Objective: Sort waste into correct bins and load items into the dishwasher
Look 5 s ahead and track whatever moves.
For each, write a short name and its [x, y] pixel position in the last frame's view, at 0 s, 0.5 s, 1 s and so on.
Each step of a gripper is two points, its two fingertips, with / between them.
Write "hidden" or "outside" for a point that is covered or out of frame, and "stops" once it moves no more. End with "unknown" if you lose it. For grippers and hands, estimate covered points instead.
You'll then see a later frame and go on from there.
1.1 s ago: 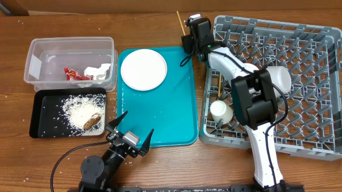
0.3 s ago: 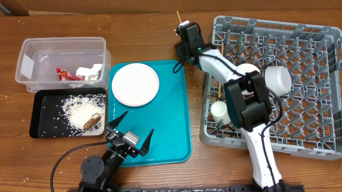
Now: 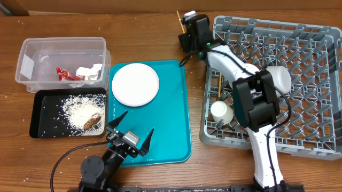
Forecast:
wooden chopstick: [185, 37] [184, 39] [199, 35] [215, 60] [214, 70] [213, 76] [211, 79] [206, 80] [203, 77] stops
pale pink plate: [135, 85] [135, 85] [135, 85] [135, 85] [135, 85] [135, 85] [135, 85] [135, 85] [135, 85] [134, 85] [154, 68]
robot's right gripper: [184, 38]/[196, 33] [184, 47]/[188, 45] [195, 36]/[195, 36] [216, 63]/[228, 65] [210, 62]/[222, 63] [209, 76]/[211, 76] [207, 77]/[208, 77] [199, 78]/[203, 78] [176, 72]/[177, 72] [152, 85]/[162, 83] [165, 88]/[165, 88]

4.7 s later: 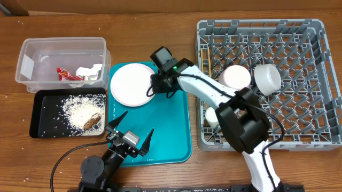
pale pink plate: [134, 85] [168, 57] [222, 34] [238, 37] [230, 45] [228, 46] stops
robot's right gripper: [157, 88]/[159, 88] [181, 68]/[181, 68] [246, 34]/[246, 34] [255, 33]/[255, 33] [222, 44]/[237, 41] [186, 91]/[222, 79] [267, 96]/[309, 98] [275, 94]/[313, 97] [247, 112]/[275, 112] [246, 108]/[273, 107] [246, 108]/[273, 107]

